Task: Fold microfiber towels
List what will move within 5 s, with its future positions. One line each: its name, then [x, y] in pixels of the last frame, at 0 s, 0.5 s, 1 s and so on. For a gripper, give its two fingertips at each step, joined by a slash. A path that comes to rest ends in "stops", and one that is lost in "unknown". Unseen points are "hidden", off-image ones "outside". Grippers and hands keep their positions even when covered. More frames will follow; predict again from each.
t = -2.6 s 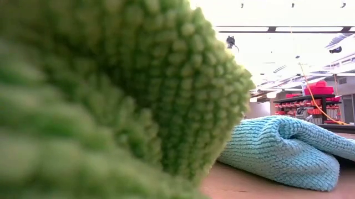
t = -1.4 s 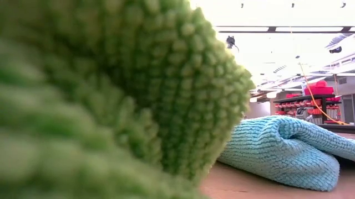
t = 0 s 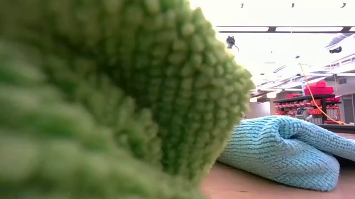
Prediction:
blue microfiber towel: [280, 148] [280, 148] [280, 148] [280, 148] [280, 148] [280, 148] [280, 147] [280, 147] [280, 147] [279, 146] [273, 137]
robot's left gripper: outside [270, 13]/[271, 12] [264, 74]/[265, 75] [249, 94]/[251, 93] [238, 129]/[238, 131] [239, 134]/[238, 133] [249, 122]/[246, 118] [249, 116]/[245, 110] [269, 109]/[265, 92] [263, 111]/[263, 110] [223, 89]/[222, 89]
robot's right gripper: outside outside outside/[335, 5] [296, 36]/[290, 40] [274, 41]/[270, 45] [268, 50]/[266, 53] [264, 51]/[262, 54] [263, 50]/[261, 53] [263, 50]/[261, 53] [263, 50]/[261, 53] [268, 41]/[265, 45]

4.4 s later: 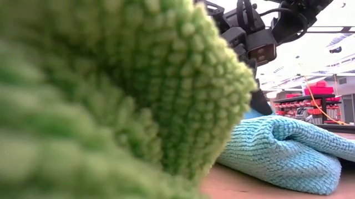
blue microfiber towel: [280, 148] [274, 139] [268, 131] [231, 99] [204, 73] [222, 70] [243, 57] [247, 69] [227, 107] [214, 105] [216, 103]
robot's left gripper: [271, 115]/[270, 111] [231, 87]/[230, 86] [218, 59]/[217, 58] [213, 2]/[213, 1] outside outside outside outside [210, 24]/[210, 24] [205, 47]/[206, 46] [214, 9]/[214, 9]
robot's right gripper: [263, 50]/[261, 53] [264, 45]/[262, 48] [264, 18]/[262, 22] [261, 20]/[259, 23] [249, 35]/[246, 38] [238, 63]/[235, 65] [258, 34]/[251, 41] outside [258, 7]/[252, 13] [256, 49]/[252, 52] [256, 86]/[253, 88]

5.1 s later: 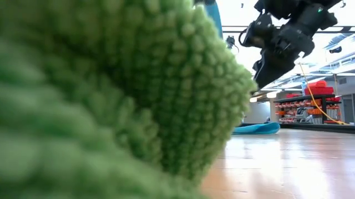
blue microfiber towel: [216, 102] [216, 120] [216, 131] [216, 131] [216, 131] [216, 132] [216, 132] [216, 128] [213, 125] [207, 127] [202, 132]
robot's left gripper: outside [198, 18]/[198, 18] [161, 50]/[161, 49] [161, 58]/[159, 58] [177, 76]/[170, 74] [190, 98]/[183, 98] [195, 117]/[187, 119] [196, 118]/[194, 118] [185, 74]/[185, 74] [157, 91]/[157, 92] [149, 93]/[150, 99]
robot's right gripper: [252, 92]/[249, 94] [238, 119]/[235, 119] [241, 117]/[237, 117] [243, 115]/[239, 116] [241, 112]/[238, 113] [258, 94]/[253, 96] [260, 70]/[256, 73] [259, 75]/[255, 78] stops

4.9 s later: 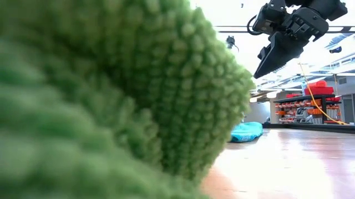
blue microfiber towel: [202, 132] [202, 132] [204, 133] [211, 134] [216, 134] stops
robot's left gripper: [146, 93]/[147, 98] [165, 97]/[163, 99] [159, 96]/[154, 97] [149, 94]/[145, 94] [161, 90]/[158, 90] [171, 105]/[170, 106] [156, 111]/[158, 112] [151, 121]/[156, 122] [152, 120]/[152, 120] [163, 106]/[163, 106] [194, 85]/[194, 85]
robot's right gripper: [259, 75]/[255, 78] [243, 97]/[241, 99] [238, 123]/[234, 124] [278, 136]/[275, 137] [283, 104]/[281, 104] [261, 90]/[261, 90] [253, 86]/[253, 86] [249, 83]/[249, 83] [251, 85]/[251, 86] [251, 86]/[251, 87] [251, 97]/[251, 98]

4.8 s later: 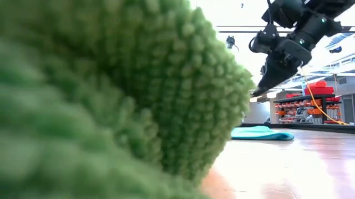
robot's left gripper: [183, 90]/[183, 90] [206, 80]/[206, 80] [210, 81]/[210, 81] [209, 90]/[209, 90] [209, 91]/[209, 91] [209, 91]/[209, 91] [204, 96]/[205, 94] [204, 99]/[207, 98] [203, 104]/[204, 104] [191, 106]/[191, 106] [170, 106]/[170, 106]
robot's right gripper: [255, 95]/[255, 95] [241, 89]/[241, 90] [223, 94]/[224, 94] [212, 96]/[214, 96] [212, 97]/[213, 96] [212, 96]/[213, 96] [216, 101]/[216, 101] [214, 99]/[215, 98] [213, 98]/[214, 97] [224, 109]/[223, 107] [227, 125]/[225, 120]

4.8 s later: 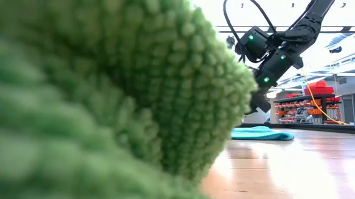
blue microfiber towel: [216, 134] [216, 134] [216, 134] [216, 134] [214, 134] [214, 134] [214, 134] [214, 134] [209, 132] [197, 128] [186, 125]
robot's left gripper: [173, 107]/[173, 106] [160, 106]/[159, 105] [167, 114]/[167, 114] [138, 131]/[138, 131] [138, 120]/[139, 120] [139, 129]/[141, 129] [137, 132]/[137, 133] [141, 115]/[141, 115] [136, 91]/[136, 91] [118, 92]/[118, 92] [106, 80]/[106, 80]
robot's right gripper: [227, 120]/[225, 115] [228, 127]/[227, 123] [233, 115]/[233, 114] [233, 114]/[232, 113] [232, 113]/[232, 112] [233, 114]/[232, 113] [233, 114]/[232, 113] [231, 112]/[230, 111] [208, 83]/[208, 82] [194, 82]/[195, 81] [172, 76]/[172, 76]

